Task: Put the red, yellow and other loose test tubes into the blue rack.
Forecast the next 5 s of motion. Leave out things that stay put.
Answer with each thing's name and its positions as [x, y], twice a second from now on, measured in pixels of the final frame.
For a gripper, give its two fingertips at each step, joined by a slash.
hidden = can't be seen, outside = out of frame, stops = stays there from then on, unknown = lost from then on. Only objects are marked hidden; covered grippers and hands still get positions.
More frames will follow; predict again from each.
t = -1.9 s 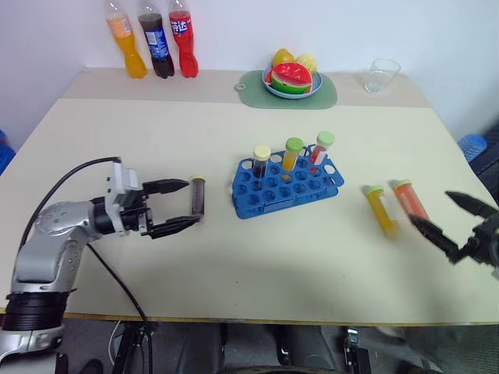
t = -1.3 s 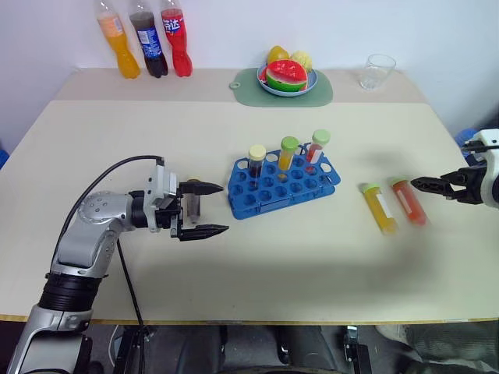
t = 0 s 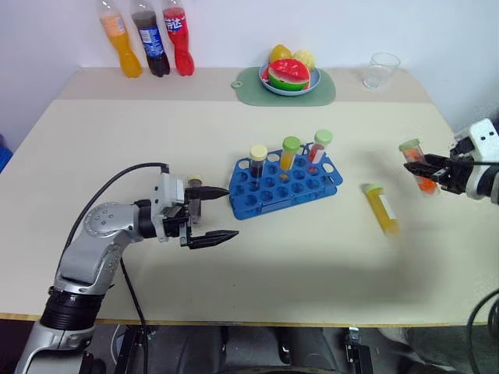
red test tube with green cap: [419, 168] [384, 139] [359, 143] [342, 151] [329, 160] [330, 171] [330, 171] [330, 171] [330, 171] [330, 171] hidden
yellow test tube with green cap: [380, 208] [380, 208] [380, 208] [380, 208] [380, 208] hidden [380, 208] [380, 208] [375, 206] [346, 210] [297, 153]
left gripper: [230, 192]/[239, 232] [239, 172]/[252, 206] [236, 171]/[251, 204] [232, 171]/[247, 203] [229, 171]/[245, 203] [230, 171]/[246, 204] [242, 174]/[257, 207] [239, 181]/[256, 214] [236, 181]/[253, 213] [240, 172]/[256, 204] [237, 174]/[252, 206]
right gripper: [403, 164]/[421, 156] [373, 133]/[394, 128] [348, 136]/[369, 132] [332, 144]/[352, 141] [320, 153]/[340, 149] [319, 166]/[349, 152] [382, 186]/[410, 178] [358, 204]/[365, 200] [359, 201]/[370, 192] [331, 210]/[343, 194] [283, 143]/[304, 133]

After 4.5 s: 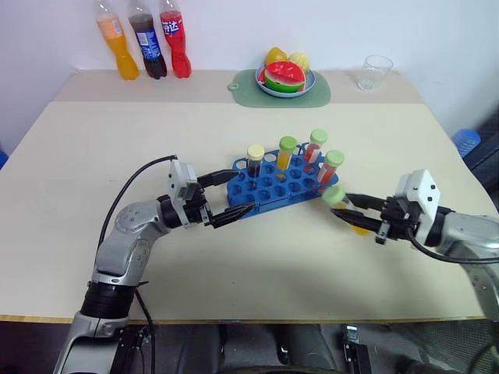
yellow test tube with green cap: [346, 210] [297, 153] [294, 162] [294, 166] [299, 178] [299, 178] [306, 179] stops
dark test tube with cream cap: hidden hidden [194, 200] [194, 200] [194, 200] [192, 200] [198, 199] [197, 199] [201, 199] [231, 190] [260, 181]
left gripper: [240, 172]/[256, 204] [237, 174]/[252, 206] [230, 172]/[245, 204] [224, 169]/[241, 199] [208, 163]/[227, 180] [197, 174]/[202, 177] [206, 181]/[204, 186] [211, 187]/[192, 187] [207, 188]/[196, 192] [234, 182]/[231, 189] [261, 175]/[265, 185]
right gripper: [331, 210]/[343, 194] [283, 143]/[304, 133] [282, 152]/[301, 146] [281, 161]/[305, 152] [292, 198]/[320, 169] [316, 228]/[332, 189] [310, 229]/[322, 187] [310, 230]/[325, 189] [312, 229]/[329, 189] [317, 228]/[340, 194] [322, 227]/[352, 198]

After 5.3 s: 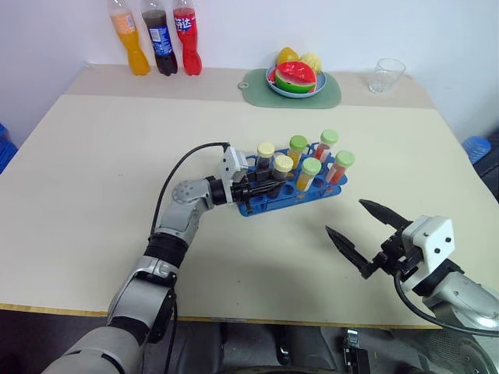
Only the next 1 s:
left gripper: [277, 171]/[286, 182] [271, 160]/[284, 183] [216, 169]/[235, 195]
right gripper: [325, 226]/[359, 200] [326, 222]/[359, 196] [338, 225]/[369, 204]

